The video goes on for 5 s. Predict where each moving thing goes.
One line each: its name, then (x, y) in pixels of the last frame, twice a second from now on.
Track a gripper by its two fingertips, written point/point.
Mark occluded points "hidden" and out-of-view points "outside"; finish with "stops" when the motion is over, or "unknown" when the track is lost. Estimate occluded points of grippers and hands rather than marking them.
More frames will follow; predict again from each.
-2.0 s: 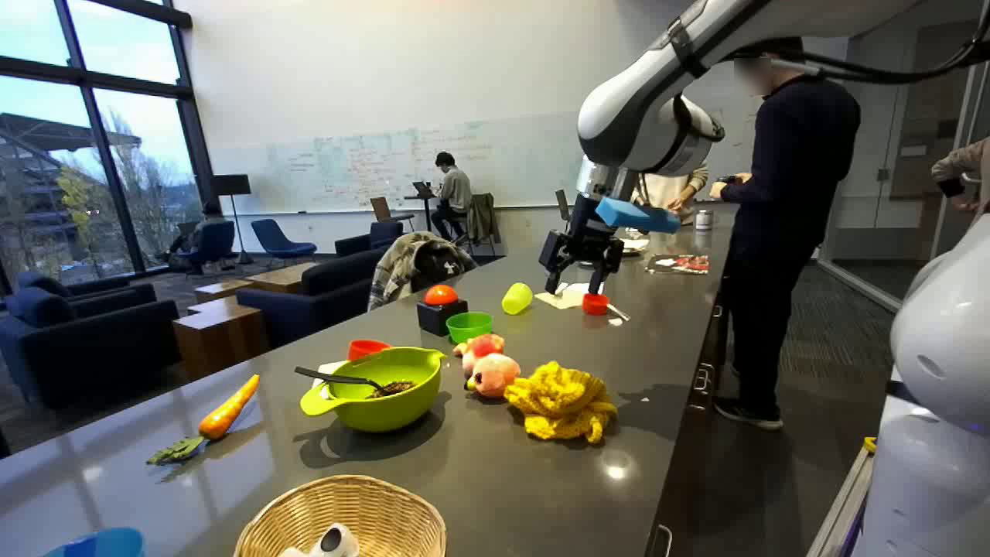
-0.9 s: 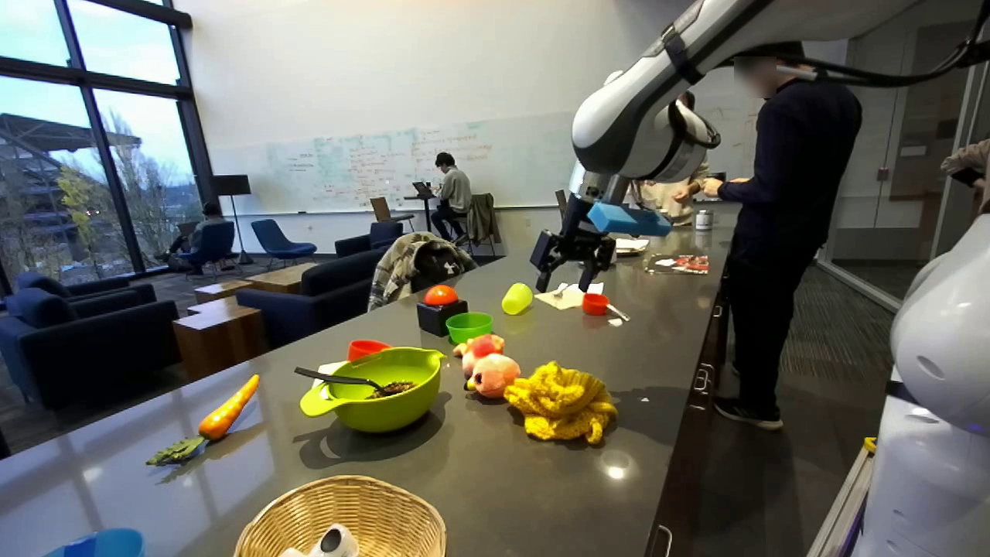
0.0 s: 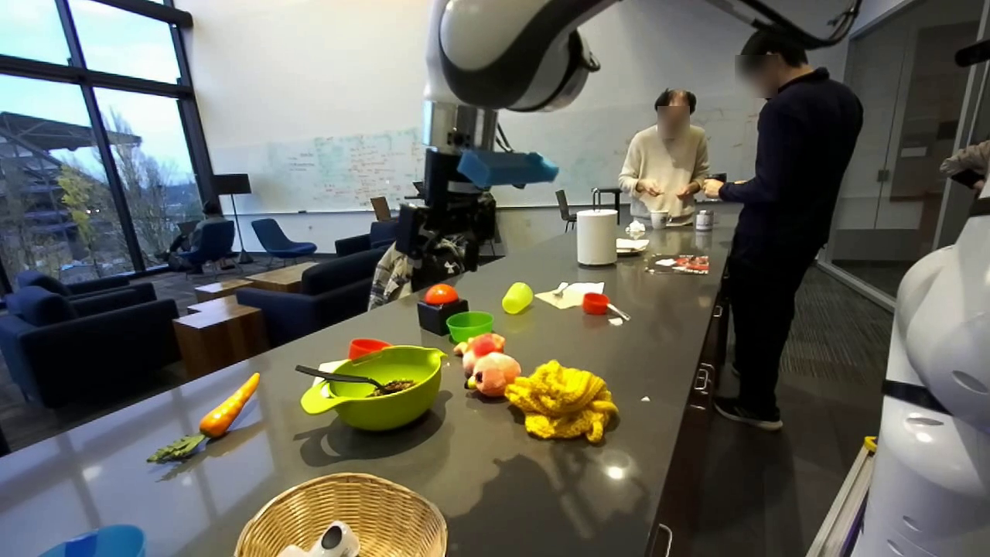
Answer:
gripper: (467, 273)/(421, 286) (448, 278)/(402, 292) (408, 295)/(363, 314) (358, 300)/(321, 324) (340, 309)/(305, 332) (361, 342)/(329, 369) (339, 355)/(307, 385) (320, 339)/(289, 368) (309, 326)/(279, 353) (311, 340)/(284, 366) (316, 347)/(289, 373)

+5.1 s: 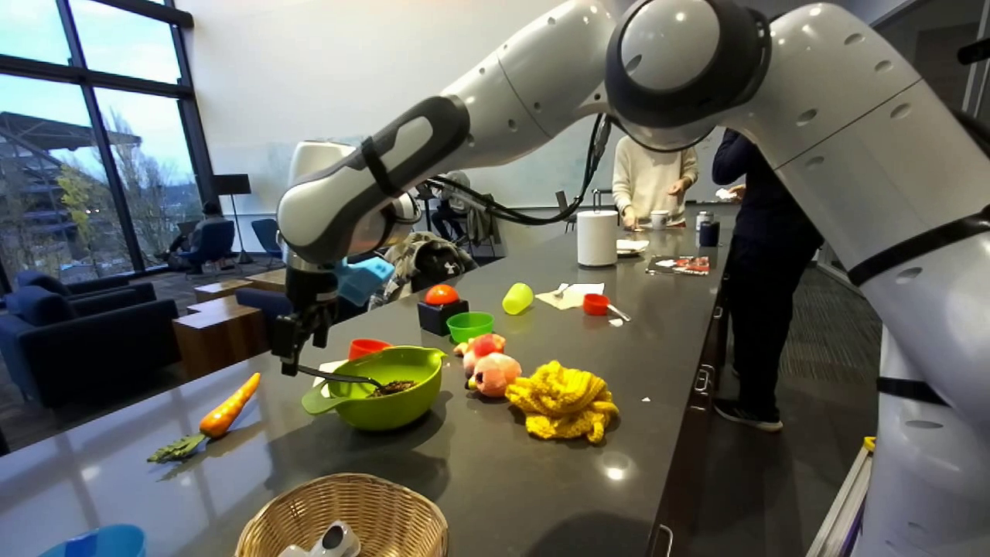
gripper: (318, 347)/(292, 373) (321, 353)/(303, 371) (323, 356)/(302, 376) (310, 365)/(292, 383) (304, 379)/(299, 384) (305, 365)/(287, 383) (319, 349)/(293, 373) (321, 364)/(298, 387) (314, 377)/(305, 386) (310, 378)/(309, 379) (281, 354)/(280, 355)

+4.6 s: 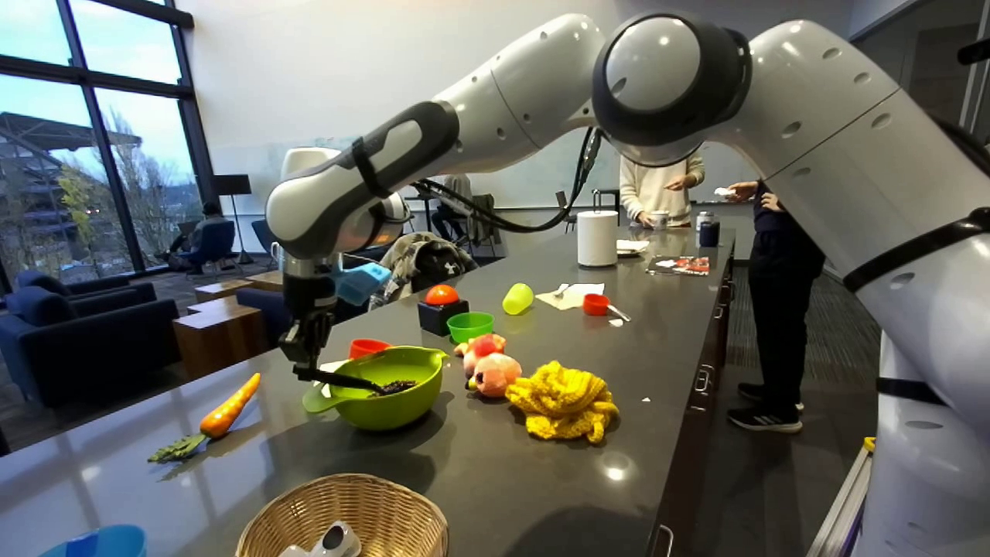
black serving spoon: (353, 382) (335, 364) (336, 344) (333, 325) (329, 323) (369, 345) (409, 368) (441, 381) (458, 364) (374, 330) (324, 317)
gripper: (308, 377)/(307, 378) (272, 345)/(271, 346) (265, 315)/(263, 315) (301, 270)/(299, 270) (284, 267)/(282, 266) (349, 279)/(347, 279) (398, 311)/(396, 311) (406, 317)/(404, 318) (404, 324)/(402, 325) (300, 277)/(298, 278) (248, 260)/(246, 260)

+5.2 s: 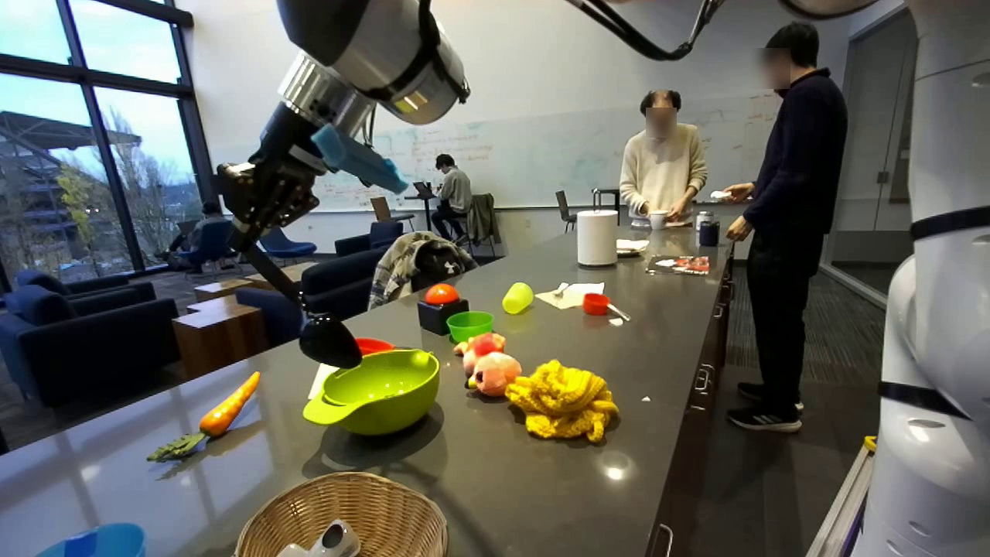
black serving spoon: (305, 313) (286, 297) (285, 297) (259, 298) (186, 272) (229, 207) (285, 176) (301, 218) (325, 229) (336, 242) (345, 255)
gripper: (241, 251)/(238, 250) (230, 233)/(227, 232) (228, 233)/(226, 232) (213, 230)/(210, 229) (164, 187)/(161, 185) (211, 128)/(208, 127) (271, 101)/(269, 101) (282, 155)/(280, 155) (306, 170)/(304, 170) (319, 165)/(317, 164) (329, 193)/(327, 193)

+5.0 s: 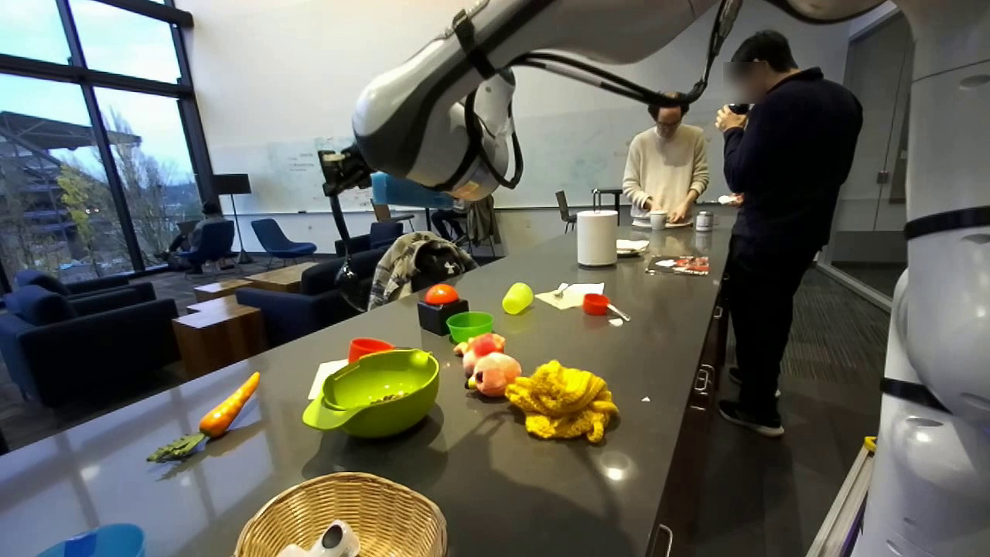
black serving spoon: (345, 255) (345, 270) (342, 286) (341, 300) (351, 310) (355, 321) (360, 329) (367, 336) stops
gripper: (329, 193)/(327, 193) (330, 209)/(328, 209) (323, 224)/(320, 224) (322, 237)/(320, 237) (331, 246)/(329, 246) (340, 259)/(338, 259) (338, 271)/(336, 271) (352, 277)/(350, 277) (347, 281)/(345, 281) (321, 281)/(318, 281) (341, 284)/(339, 284)

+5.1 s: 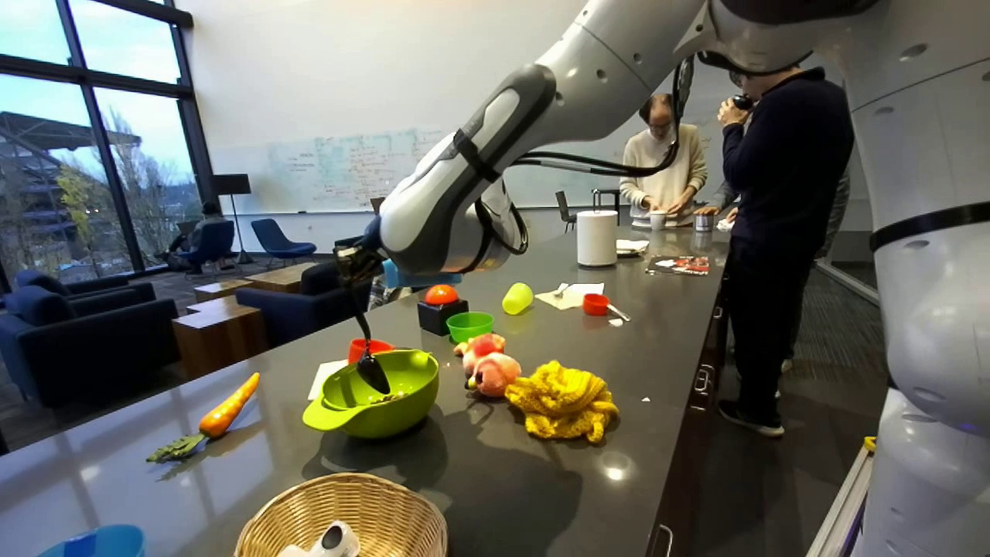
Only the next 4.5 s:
black serving spoon: (368, 344) (373, 351) (356, 359) (333, 366) (330, 368) (327, 363) (318, 343) (324, 314) (332, 299) (339, 292)
gripper: (345, 285)/(343, 285) (351, 294)/(349, 294) (344, 303)/(342, 303) (307, 314)/(305, 314) (299, 315)/(297, 315) (298, 306)/(296, 306) (297, 284)/(295, 284) (311, 256)/(309, 256) (322, 228)/(320, 228) (300, 210)/(298, 209)

